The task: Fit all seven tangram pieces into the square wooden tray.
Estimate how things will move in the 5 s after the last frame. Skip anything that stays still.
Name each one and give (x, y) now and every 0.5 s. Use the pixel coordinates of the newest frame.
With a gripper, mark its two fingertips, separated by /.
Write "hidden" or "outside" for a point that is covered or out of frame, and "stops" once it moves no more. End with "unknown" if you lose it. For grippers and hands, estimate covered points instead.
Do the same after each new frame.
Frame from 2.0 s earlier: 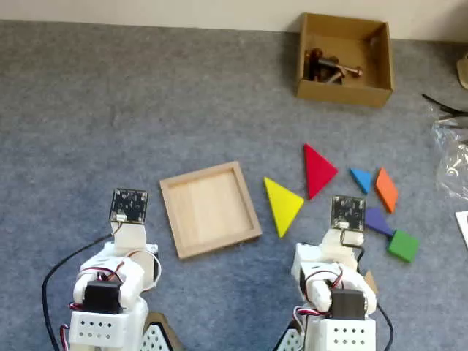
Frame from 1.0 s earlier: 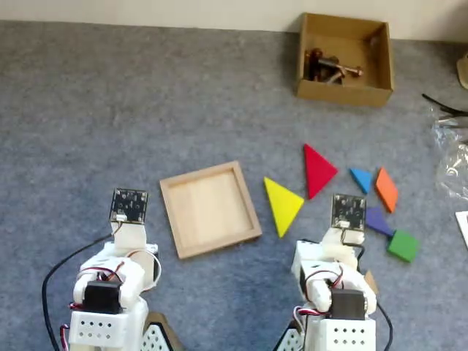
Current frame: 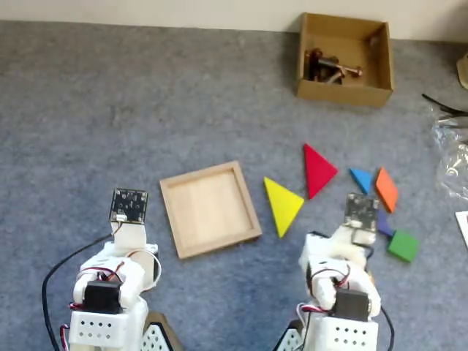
right gripper: (326, 263)/(332, 264) (337, 260)/(343, 260) (338, 263)/(344, 263) (337, 269)/(343, 268) (339, 267)/(345, 266) (341, 262)/(347, 260) (342, 247)/(348, 246) (333, 231)/(340, 230) (322, 215)/(329, 213) (308, 203)/(315, 201) (301, 202)/(309, 199)

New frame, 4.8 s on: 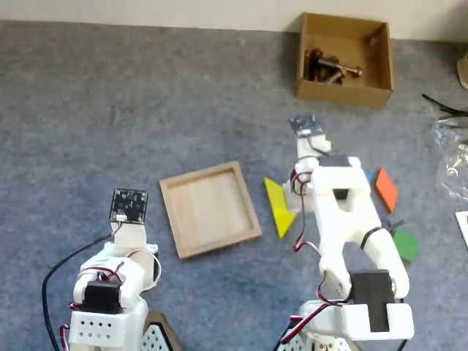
right gripper: (302, 202)/(310, 200) (298, 201)/(307, 198) (290, 203)/(300, 199) (283, 206)/(295, 201) (279, 208)/(295, 203) (276, 208)/(295, 203) (274, 208)/(296, 203) (273, 208)/(298, 203) (273, 208)/(301, 202) (273, 208)/(303, 202) (272, 210)/(305, 202)

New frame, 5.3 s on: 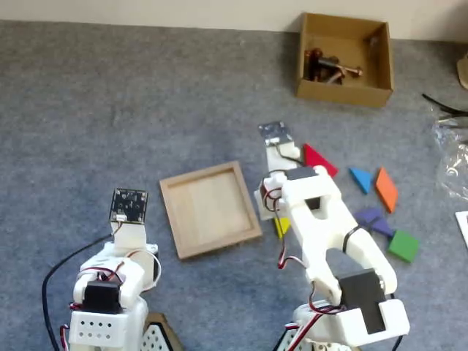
large yellow triangle: (283, 205) (282, 205) (282, 205) (282, 203) (278, 197) (276, 196) stops
right gripper: (272, 211)/(306, 203) (271, 215)/(306, 204) (271, 215)/(305, 203) (272, 214)/(302, 202) (274, 211)/(298, 202) (276, 211)/(297, 200) (277, 211)/(298, 197) (277, 213)/(299, 191) (270, 211)/(296, 184) stops

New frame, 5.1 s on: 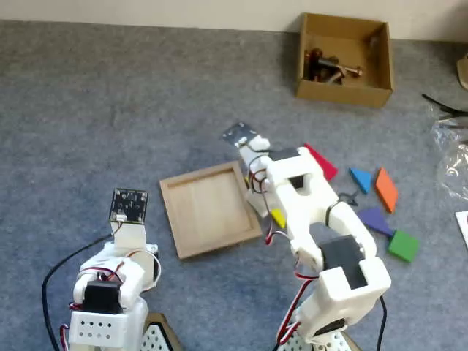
large yellow triangle: (273, 196) (273, 196) (273, 196) (272, 196) (272, 197) (277, 194) (288, 184) (289, 188) stops
right gripper: (266, 208)/(292, 185) (266, 208)/(291, 185) (266, 208)/(291, 185) (264, 208)/(291, 187) (263, 207)/(291, 189) (262, 202)/(287, 188) (263, 192)/(279, 184) (283, 191)/(296, 183) (292, 197)/(304, 187) (293, 209)/(307, 196) (292, 215)/(309, 198)

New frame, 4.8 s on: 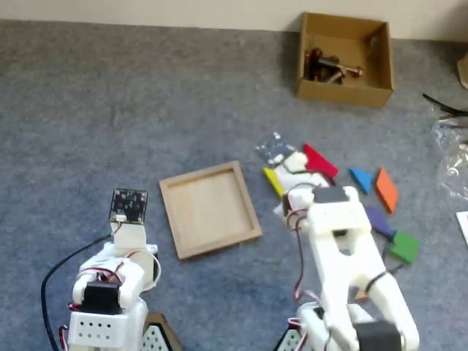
large yellow triangle: (290, 189) (290, 189) (290, 189) (290, 189) (289, 190) (288, 191) (286, 196) (284, 201) stops
right gripper: (294, 216)/(309, 201) (290, 213)/(309, 194) (287, 209)/(310, 188) (284, 206)/(311, 183) (282, 206)/(311, 182) (278, 207)/(308, 185) (275, 209)/(307, 190) (272, 211)/(306, 195) stops

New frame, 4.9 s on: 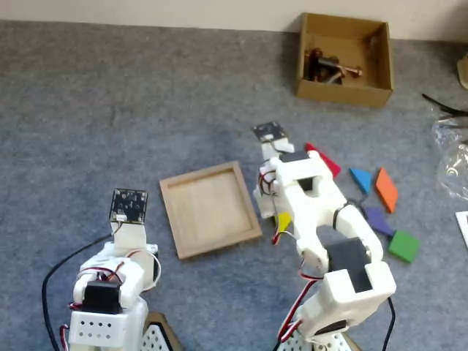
large yellow triangle: (284, 202) (283, 202) (283, 202) (283, 202) (283, 201) (283, 201) (276, 192) stops
right gripper: (271, 211)/(306, 199) (269, 211)/(304, 199) (270, 210)/(304, 199) (270, 210)/(304, 199) (270, 209)/(303, 198) (271, 209)/(302, 198) (269, 206)/(293, 196) (270, 205)/(290, 194) (276, 205)/(290, 190) (276, 188)/(288, 175) (273, 182)/(286, 170)

